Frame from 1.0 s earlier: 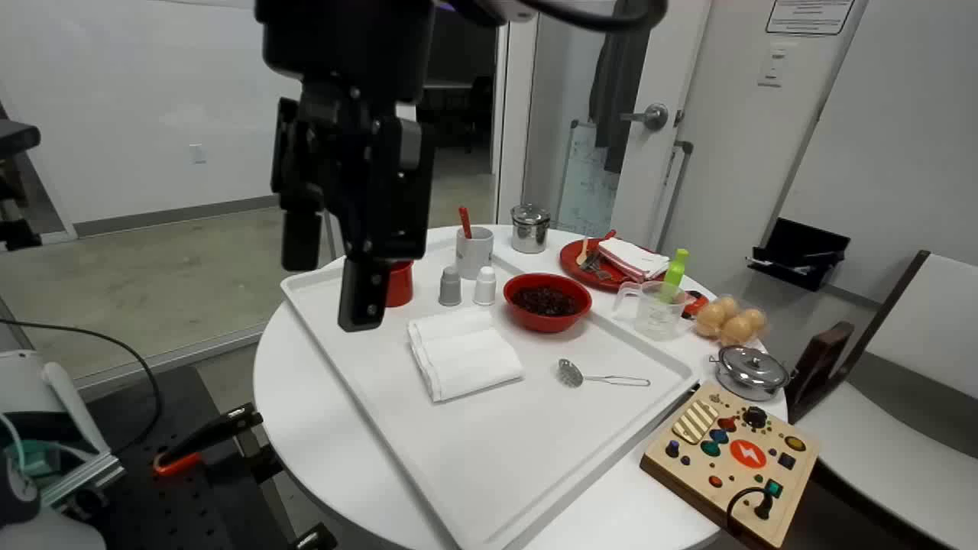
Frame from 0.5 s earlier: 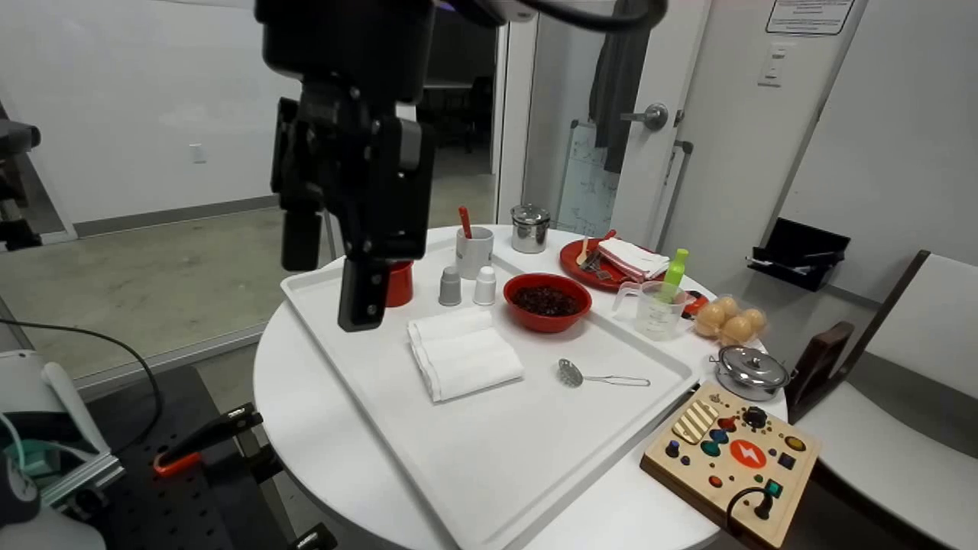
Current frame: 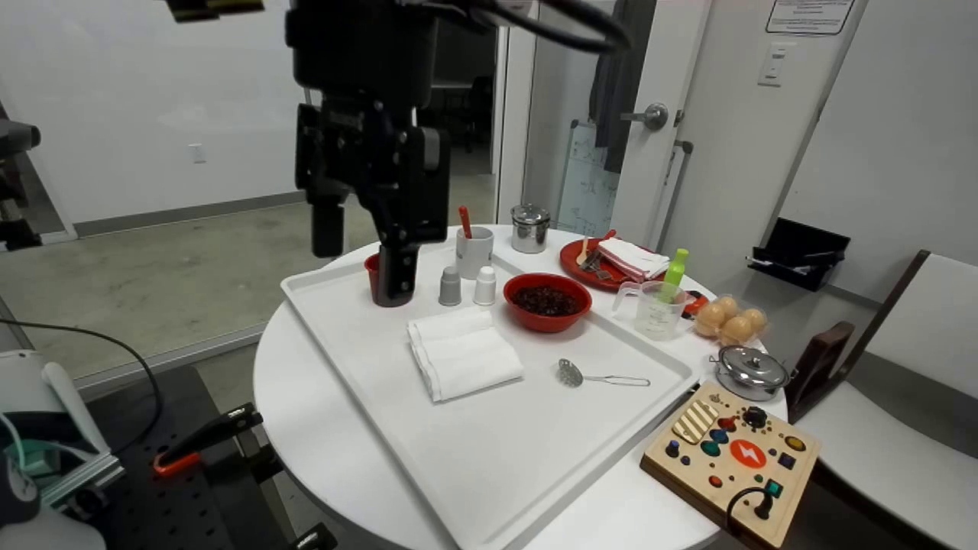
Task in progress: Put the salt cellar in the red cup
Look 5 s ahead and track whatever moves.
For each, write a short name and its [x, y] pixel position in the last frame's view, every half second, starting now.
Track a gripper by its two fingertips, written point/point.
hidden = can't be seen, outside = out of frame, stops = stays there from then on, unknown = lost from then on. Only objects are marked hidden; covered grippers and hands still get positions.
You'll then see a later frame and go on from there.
gripper: [392, 302]/[331, 260] [420, 257]/[353, 238] [438, 191]/[374, 192] [443, 180]/[384, 182] [460, 231]/[408, 224] [443, 217]/[395, 211] [457, 220]/[411, 215] [474, 229]/[430, 224] [463, 257]/[420, 250] [467, 256]/[424, 253] [471, 272]/[429, 269]

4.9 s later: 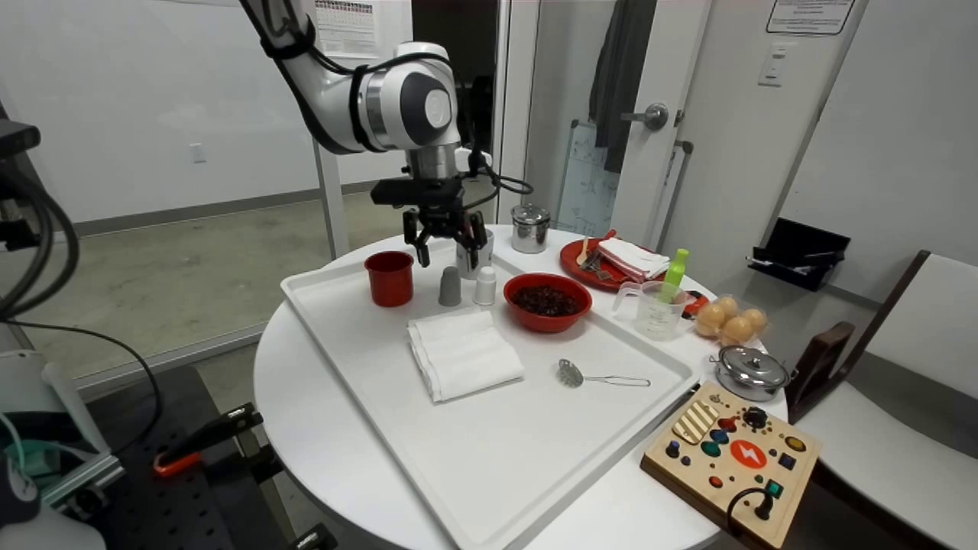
gray salt cellar: [449, 287] [449, 287] [449, 287] [449, 287] [459, 287] [461, 266] [448, 223] [428, 211] [396, 215] [343, 221] [368, 223]
gripper: [471, 269]/[428, 266] [482, 259]/[441, 256] [473, 260]/[434, 258] [471, 280]/[435, 277] [474, 287]/[456, 285] [474, 266]/[456, 263] [461, 216]/[441, 215] [444, 209]/[423, 207] [405, 217]/[383, 215] [352, 218]/[331, 217] [383, 219]/[362, 219]

